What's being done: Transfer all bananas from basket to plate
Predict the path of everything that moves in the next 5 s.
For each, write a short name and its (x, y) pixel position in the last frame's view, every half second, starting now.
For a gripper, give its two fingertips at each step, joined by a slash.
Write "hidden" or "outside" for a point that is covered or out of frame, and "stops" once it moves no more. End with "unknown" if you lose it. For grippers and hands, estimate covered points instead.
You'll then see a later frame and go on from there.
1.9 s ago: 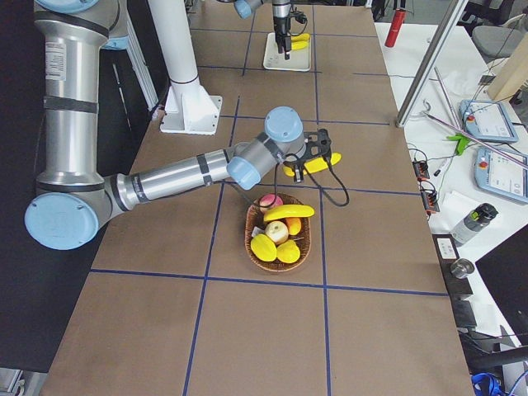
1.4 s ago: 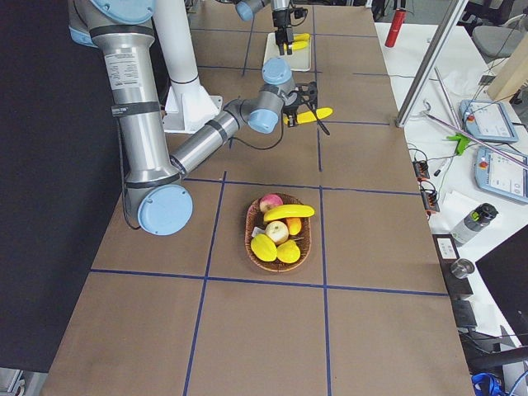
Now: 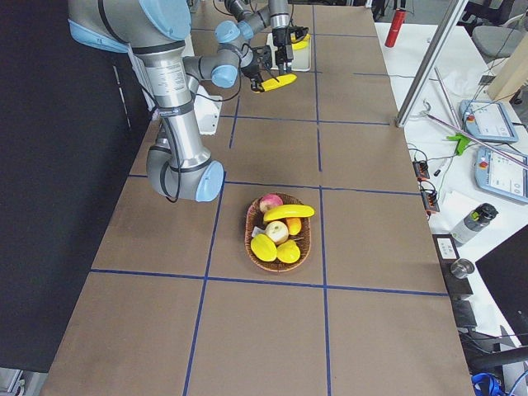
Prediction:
yellow banana: (276, 82) (276, 82) (276, 82) (278, 82) (282, 76) (291, 61) (298, 48) (294, 46) (293, 50) stops
robot's left gripper: (284, 75)/(291, 72) (281, 81)/(287, 79) (282, 86)/(286, 85) (283, 88)/(285, 87) (291, 86)/(294, 86) (304, 71)/(306, 73) (307, 51)/(307, 54) (301, 48)/(302, 51) (300, 47)/(301, 52) (300, 40)/(302, 50) (298, 35)/(302, 44)
robot's right gripper: (262, 85)/(263, 92) (262, 84)/(262, 91) (262, 83)/(262, 90) (261, 80)/(261, 92) (258, 70)/(260, 89) (256, 67)/(257, 86) (256, 68)/(258, 87) (263, 89)/(263, 108) (269, 100)/(270, 119) (270, 112)/(271, 130) (267, 132)/(269, 151)

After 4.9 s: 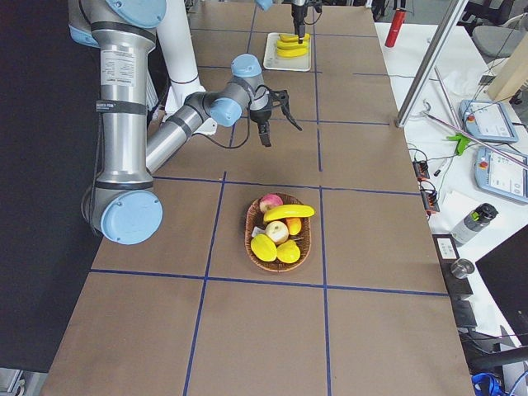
yellow banana: (289, 212) (289, 212) (289, 212) (289, 212) (289, 212) (288, 210) (287, 205) (289, 182) (292, 145) (296, 108) (289, 91)
robot's left gripper: (298, 35)/(301, 44) (295, 39)/(300, 47) (294, 40)/(299, 48) (294, 40)/(299, 48) (294, 39)/(299, 47) (294, 40)/(299, 47) (294, 40)/(299, 48) (292, 42)/(297, 50) (292, 43)/(296, 51) (291, 49)/(297, 52) (292, 53)/(298, 51)
robot's right gripper: (267, 126)/(269, 144) (274, 161)/(279, 180) (279, 189)/(285, 209) (280, 202)/(285, 221) (280, 208)/(284, 223) (280, 208)/(283, 221) (280, 207)/(282, 215) (276, 195)/(278, 204) (288, 158)/(290, 167) (291, 106)/(291, 114) (276, 83)/(277, 91)

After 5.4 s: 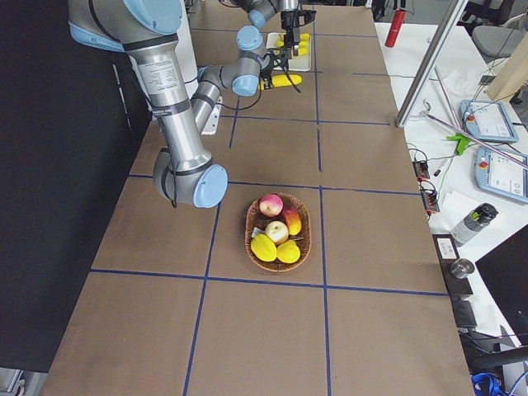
yellow banana: (281, 81) (279, 79) (277, 77) (277, 76) (278, 76) (295, 78) (299, 68) (296, 57) (293, 59) stops
robot's left gripper: (291, 63)/(296, 60) (289, 72)/(294, 69) (283, 78)/(287, 76) (282, 81)/(284, 80) (282, 81)/(284, 81) (299, 84)/(301, 84) (311, 71)/(313, 73) (301, 56)/(303, 59) (296, 56)/(298, 60) stops
robot's right gripper: (269, 77)/(270, 85) (267, 75)/(268, 83) (267, 74)/(268, 82) (266, 73)/(267, 81) (265, 67)/(267, 84) (263, 62)/(266, 82) (261, 63)/(264, 84) (262, 65)/(265, 86) stops

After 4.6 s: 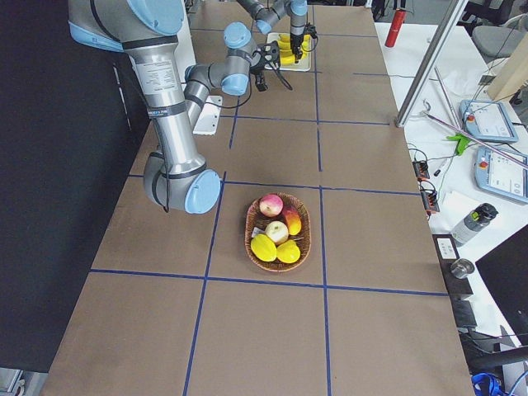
robot's left gripper: (296, 58)/(298, 62) (295, 53)/(300, 62) (301, 33)/(304, 42) (307, 13)/(309, 23) outside/(308, 2) outside outside stops
robot's right gripper: (263, 68)/(265, 88) (267, 69)/(269, 89) (280, 88)/(283, 108) (296, 148)/(304, 169) (303, 207)/(314, 233) (299, 223)/(309, 250) (294, 237)/(301, 265) (292, 240)/(295, 270) (284, 248)/(283, 278) stops

